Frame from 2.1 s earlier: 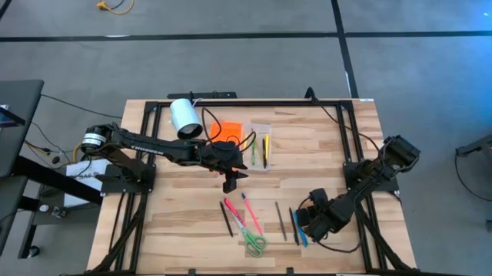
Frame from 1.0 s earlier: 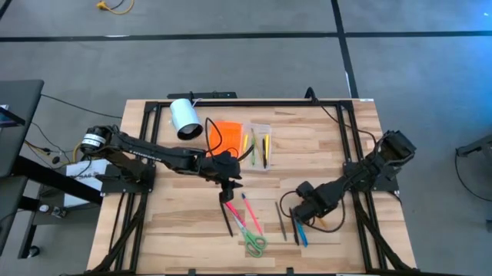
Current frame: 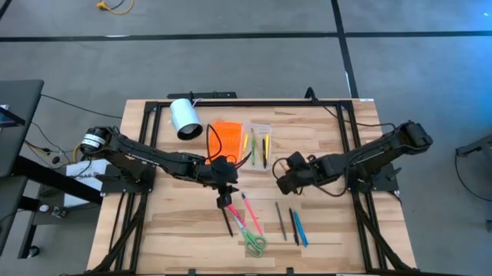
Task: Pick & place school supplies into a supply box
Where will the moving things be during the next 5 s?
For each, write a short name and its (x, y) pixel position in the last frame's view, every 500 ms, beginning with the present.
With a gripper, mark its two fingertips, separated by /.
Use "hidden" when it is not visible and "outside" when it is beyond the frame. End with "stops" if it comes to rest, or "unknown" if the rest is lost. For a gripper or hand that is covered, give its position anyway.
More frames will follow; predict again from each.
tan wooden pencil: (294, 179) (278, 166) (264, 143) (257, 142) (254, 142) (255, 142) (256, 147) stops
robot's left gripper: (238, 183)/(239, 190) (235, 184)/(237, 191) (233, 184)/(234, 191) (230, 185)/(232, 191) (227, 185)/(230, 191) (228, 184)/(230, 191) (228, 184)/(230, 191) (227, 191)/(230, 197) (230, 206)/(234, 209) (227, 212)/(230, 213) (229, 214)/(234, 216)
robot's right gripper: (286, 172)/(286, 172) (270, 160)/(270, 160) (261, 137)/(261, 137) (251, 139)/(251, 139) (252, 135)/(252, 135) (253, 134)/(255, 134) (251, 138)/(253, 137) (253, 156)/(254, 154) (278, 175)/(278, 171) (293, 177)/(292, 173) (291, 180)/(291, 176)

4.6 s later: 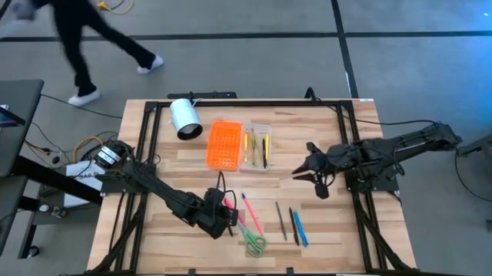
black pen: (226, 219) (226, 219) (226, 219) (226, 219) (226, 219) hidden hidden (214, 221) stops
robot's left gripper: (228, 212)/(231, 213) (223, 213)/(231, 216) (217, 209)/(227, 212) (218, 205)/(227, 209) (221, 215)/(230, 219) (212, 215)/(221, 220) (209, 214)/(215, 218) (210, 218)/(214, 222) (209, 220)/(215, 224) (212, 216)/(213, 217) (213, 212)/(213, 212)

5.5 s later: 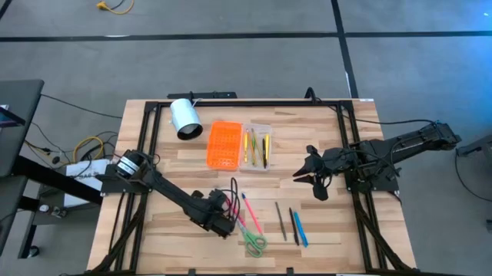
robot's left gripper: (215, 206)/(215, 206) (216, 201)/(216, 201) (233, 183)/(233, 183) (253, 151)/(253, 152) (258, 140)/(259, 141) (257, 142)/(258, 143) (255, 141)/(260, 144) (269, 150)/(273, 157) (262, 173)/(262, 182) (260, 175)/(259, 185) (240, 172)/(242, 181)
robot's right gripper: (294, 180)/(293, 177) (294, 180)/(293, 177) (294, 180)/(293, 177) (294, 181)/(294, 177) (294, 181)/(294, 177) (295, 181)/(295, 177) (295, 181)/(295, 177) (292, 176)/(292, 173) (292, 180)/(293, 177) (299, 190)/(299, 187) (301, 216)/(302, 213)

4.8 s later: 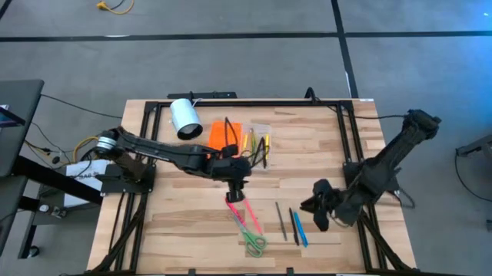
blue marker: (301, 229) (301, 229) (301, 229) (301, 229) (301, 229) (305, 227) (309, 225) (307, 222) (299, 206) (281, 182) (262, 155)
robot's left gripper: (247, 172)/(248, 181) (228, 168)/(231, 176) (223, 164)/(226, 173) stops
robot's right gripper: (300, 208)/(301, 205) (298, 221)/(299, 219) (299, 226)/(301, 224) (300, 230)/(302, 228) (299, 229)/(303, 227) (303, 226)/(308, 223) (310, 218)/(311, 218) (305, 217)/(306, 216) (296, 207)/(297, 206) (283, 183)/(284, 183) (259, 153)/(260, 153)

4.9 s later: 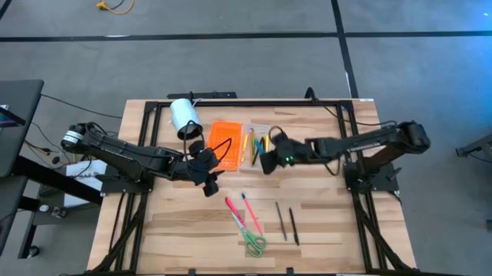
blue marker: (264, 156) (258, 150) (258, 144) (259, 147) stops
pink marker: (235, 212) (235, 212) (235, 212) (235, 212) (235, 212) (235, 212) (235, 212) (235, 212) (236, 208) (237, 205) (236, 200)
pink pencil with blue eraser: (252, 214) (252, 214) (252, 214) (252, 214) (252, 214) (252, 214) (252, 214) (252, 214) (256, 211) (259, 208) (265, 201)
robot's left gripper: (221, 162)/(225, 170) (221, 161)/(224, 170) (221, 161)/(224, 169) (221, 160)/(224, 168) (220, 167)/(224, 174) (221, 184)/(224, 193) (231, 201)/(230, 210) (234, 200)/(231, 208) (233, 204)/(229, 211) (233, 200)/(231, 206) (230, 196)/(230, 197)
robot's right gripper: (261, 157)/(262, 156) (256, 150)/(257, 150) (256, 144)/(257, 143) (255, 141)/(260, 140) (257, 155)/(260, 151) (277, 167)/(278, 161) (284, 172)/(285, 166) (293, 182)/(295, 176) (306, 188)/(309, 183) (312, 189)/(315, 184) (312, 187)/(316, 182)

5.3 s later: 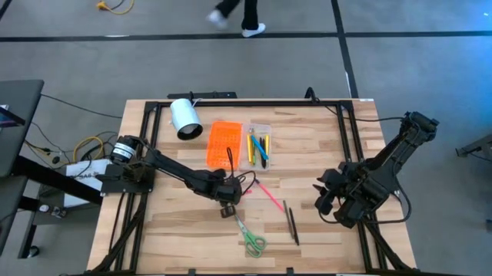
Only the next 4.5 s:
pink marker: (234, 196) (234, 195) (240, 174) (246, 153) (250, 147) (252, 153) stops
robot's left gripper: (227, 194)/(228, 195) (229, 193)/(229, 194) (244, 175)/(245, 176) (249, 152)/(249, 152) (246, 146)/(251, 148) (259, 168)/(260, 174) (246, 192)/(246, 199) (239, 196)/(238, 203) stops
robot's right gripper: (314, 185)/(317, 180) (314, 183)/(317, 178) (313, 182)/(317, 177) (312, 180)/(315, 175) (311, 178)/(315, 173) (299, 186)/(303, 181) (295, 209)/(298, 204) (293, 227)/(297, 224) stops

